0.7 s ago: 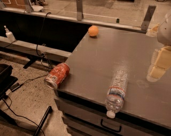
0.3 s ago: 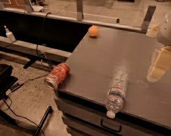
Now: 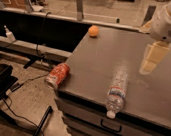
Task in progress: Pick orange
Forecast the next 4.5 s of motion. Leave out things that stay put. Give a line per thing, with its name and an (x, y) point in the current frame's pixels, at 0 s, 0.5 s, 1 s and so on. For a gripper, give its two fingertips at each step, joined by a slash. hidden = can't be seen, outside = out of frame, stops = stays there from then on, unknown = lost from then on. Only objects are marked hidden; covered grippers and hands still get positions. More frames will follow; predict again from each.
orange: (94, 31) (94, 31) (94, 31) (94, 31) (94, 31) (94, 31) (94, 31) (92, 31) (92, 29) (96, 22)
robot gripper: (143, 73)/(139, 31) (121, 55)/(122, 20) (104, 42)/(112, 14) (97, 37)/(110, 16) (92, 36)/(107, 18) (88, 36)/(103, 21) (84, 36)/(98, 23) (84, 34)/(94, 26) (87, 31)/(94, 24) (91, 26)/(97, 18)

